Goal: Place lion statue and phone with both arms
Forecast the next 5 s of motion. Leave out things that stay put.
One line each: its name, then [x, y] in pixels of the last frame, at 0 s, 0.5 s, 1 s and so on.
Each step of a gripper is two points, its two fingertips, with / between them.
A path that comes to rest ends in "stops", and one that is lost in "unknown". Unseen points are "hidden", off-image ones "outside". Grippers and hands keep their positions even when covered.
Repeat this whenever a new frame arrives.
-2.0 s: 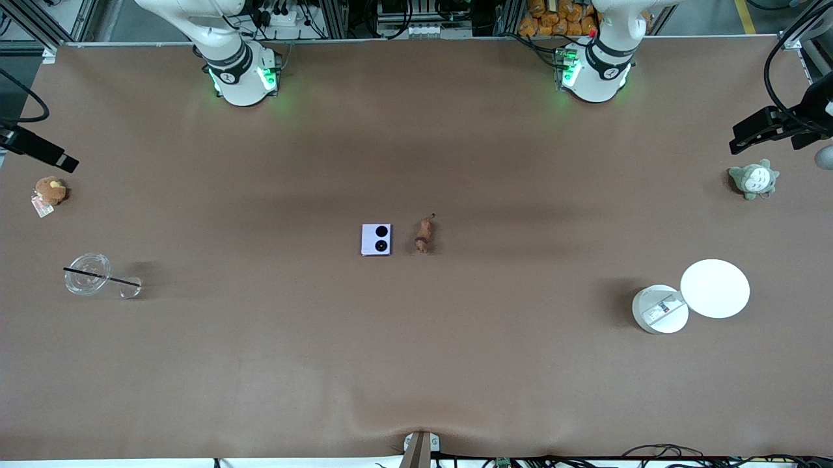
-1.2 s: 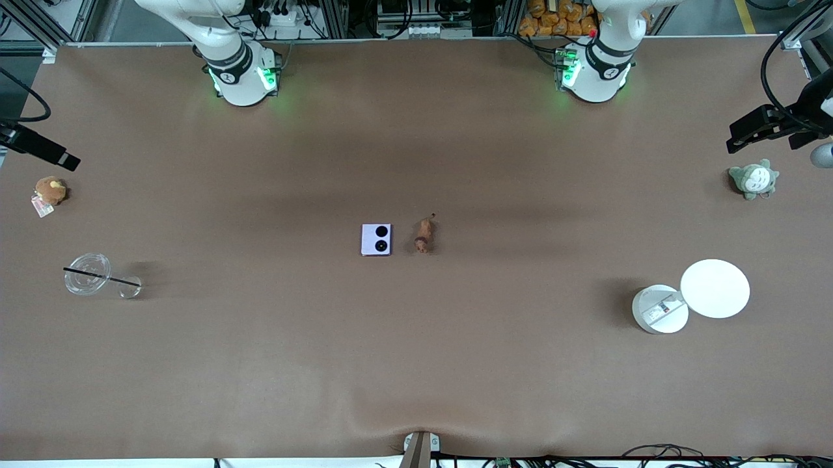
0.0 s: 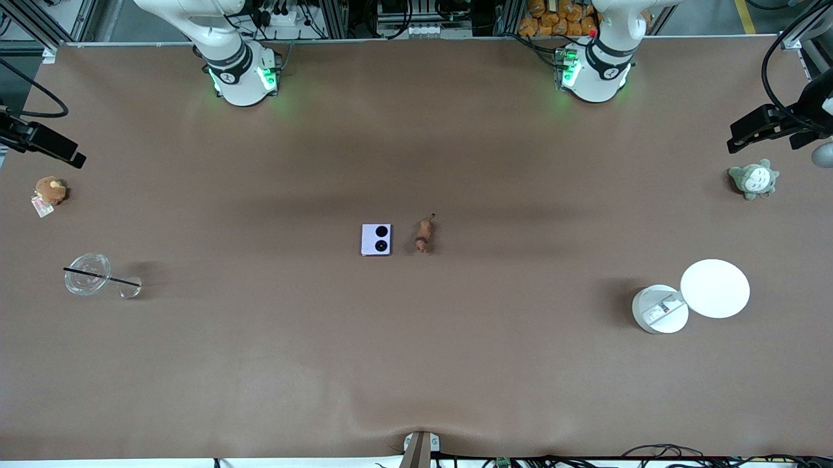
robot's left gripper: [732, 150]/[790, 145] [714, 153]/[771, 150] [555, 194]/[603, 192] [458, 223]/[499, 221] [405, 229]/[441, 228] [404, 241]/[438, 243] [416, 245]/[429, 246] [453, 267]/[468, 268] [535, 298]/[552, 299] [599, 306]/[616, 307] [616, 317]/[631, 319]
robot's right gripper: [30, 148]/[82, 162] [28, 148]/[80, 162] [29, 149]/[82, 163] [46, 160]/[97, 173] [52, 149]/[103, 162] [103, 172]/[148, 182] [149, 203]/[192, 209] [195, 211]/[236, 213] [288, 239]/[325, 240] [341, 251]/[376, 250] [356, 240]/[389, 238]

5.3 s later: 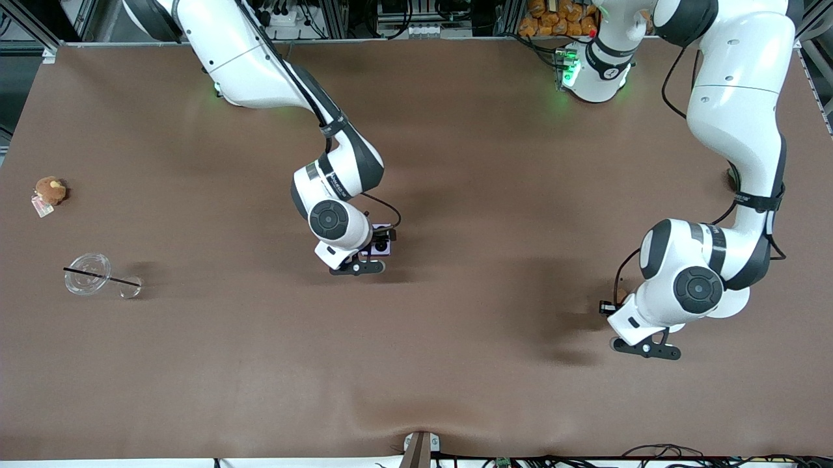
lavender flip phone: [376, 239] [376, 239] [376, 239] [313, 256] [250, 273] [189, 286] [181, 289] stops
robot's left gripper: [610, 317]/[625, 319] [605, 317]/[620, 320] [607, 317]/[621, 320] [599, 317]/[635, 323] [589, 303]/[631, 313] [622, 262]/[674, 272] [664, 205]/[724, 212] [694, 143]/[753, 146] [681, 124]/[738, 122] [689, 128]/[745, 124] [682, 137]/[736, 134]
robot's right gripper: [353, 238]/[386, 236] [356, 239]/[388, 238] [361, 239]/[389, 238] [330, 243]/[360, 245] [230, 272]/[262, 278] [169, 284]/[200, 289] [168, 286]/[197, 290] [161, 284]/[190, 287] [160, 286]/[193, 289] [150, 291]/[187, 292] [102, 251]/[149, 246]

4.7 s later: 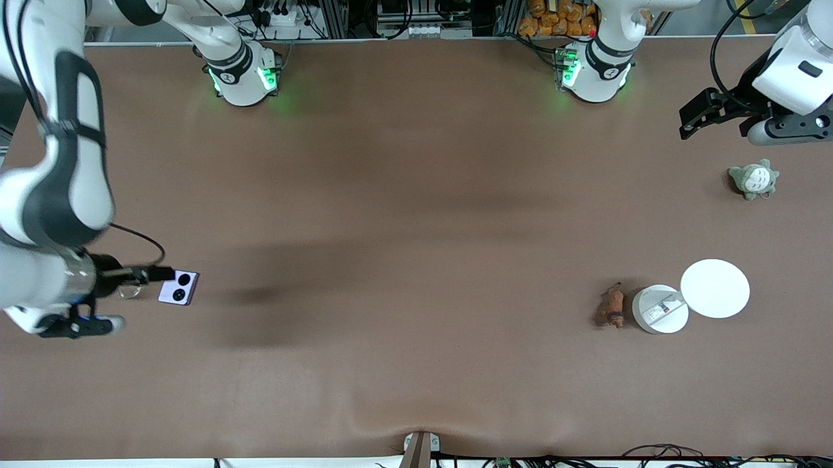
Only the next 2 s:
robot's left gripper: [685, 136]/[740, 132] [688, 138]/[743, 136] [713, 133]/[768, 131] [716, 126]/[772, 125] [720, 123]/[777, 121]
robot's right gripper: [132, 277]/[173, 274] [57, 214]/[111, 209] [15, 156]/[73, 155] [33, 149]/[88, 146] [29, 149]/[86, 147]

